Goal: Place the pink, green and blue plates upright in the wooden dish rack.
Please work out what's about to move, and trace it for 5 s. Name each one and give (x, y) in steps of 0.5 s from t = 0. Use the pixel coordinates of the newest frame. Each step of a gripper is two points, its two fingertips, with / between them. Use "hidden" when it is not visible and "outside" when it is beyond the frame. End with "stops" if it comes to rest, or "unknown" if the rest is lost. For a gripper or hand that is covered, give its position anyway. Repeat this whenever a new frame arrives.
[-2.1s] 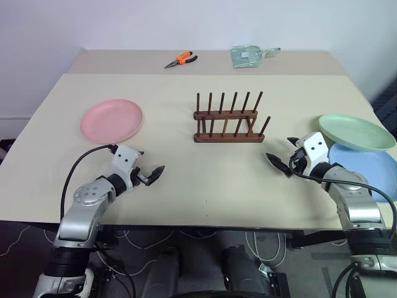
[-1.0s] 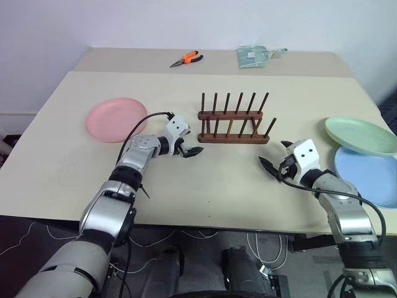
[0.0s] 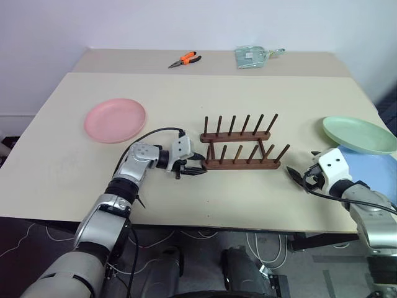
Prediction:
wooden dish rack: (242, 146) (239, 146) (236, 132) (235, 126) (241, 125) stops
pink plate: (115, 120) (114, 122) (114, 124) (111, 123) (117, 120) (123, 109) (166, 69) (226, 75) (259, 56) (286, 59) (282, 89)
green plate: (362, 135) (359, 133) (352, 136) (353, 134) (362, 138) stops
blue plate: (372, 174) (368, 173) (363, 174) (364, 173) (371, 177) stops
left gripper: (205, 158)/(208, 171) (201, 179)/(201, 183) (207, 151)/(211, 157) (170, 137)/(178, 149) (94, 129)/(96, 134) (103, 125)/(105, 128) (132, 76)/(134, 80) (174, 59)/(179, 61) (148, 54)/(163, 54) (188, 128)/(197, 140) (203, 139)/(212, 152)
right gripper: (286, 166)/(311, 152) (279, 181)/(281, 179) (257, 161)/(262, 156) (246, 167)/(260, 151) (236, 165)/(253, 146) (237, 154)/(255, 132) (227, 123)/(243, 98) (220, 102)/(224, 101) (247, 86)/(252, 85) (279, 69)/(285, 69) (280, 83)/(284, 84)

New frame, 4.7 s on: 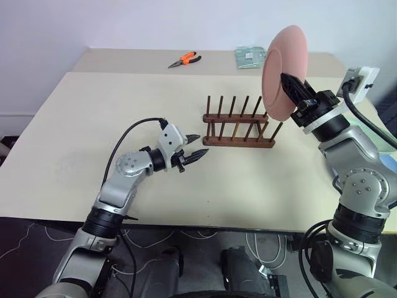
pink plate: (285, 73) (280, 100) (277, 104) (278, 105) (277, 105) (278, 105) (278, 105) (280, 106) (277, 105) stops
green plate: (362, 135) (362, 135) (361, 135) (363, 128) (363, 44) (306, 35) (258, 81) (252, 102) (248, 104) stops
blue plate: (371, 175) (371, 175) (370, 175) (372, 175) (371, 174) (372, 174) (372, 174) (374, 176) (371, 174) (348, 136) (293, 46)
left gripper: (201, 136)/(209, 149) (204, 141)/(213, 155) (206, 144)/(214, 158) (209, 147)/(217, 160) (190, 132)/(199, 144) (177, 127)/(187, 138) (178, 130)/(188, 141) (182, 131)/(192, 142) (188, 133)/(198, 144) (186, 132)/(195, 143) (172, 128)/(183, 139)
right gripper: (281, 73)/(286, 74) (279, 89)/(283, 90) (318, 131)/(333, 115) (352, 138)/(358, 132) (353, 54)/(359, 53) (298, 45)/(303, 45) (251, 89)/(267, 89) (299, 66)/(334, 57) (323, 119)/(354, 110) (311, 136)/(328, 129) (288, 39)/(298, 37)

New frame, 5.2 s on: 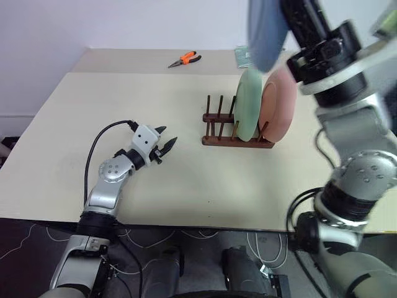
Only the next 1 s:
blue plate: (270, 9) (239, 56) (217, 94)
right gripper: (279, 0)/(287, 0) (241, 40)/(247, 40) (209, 73)/(215, 73)

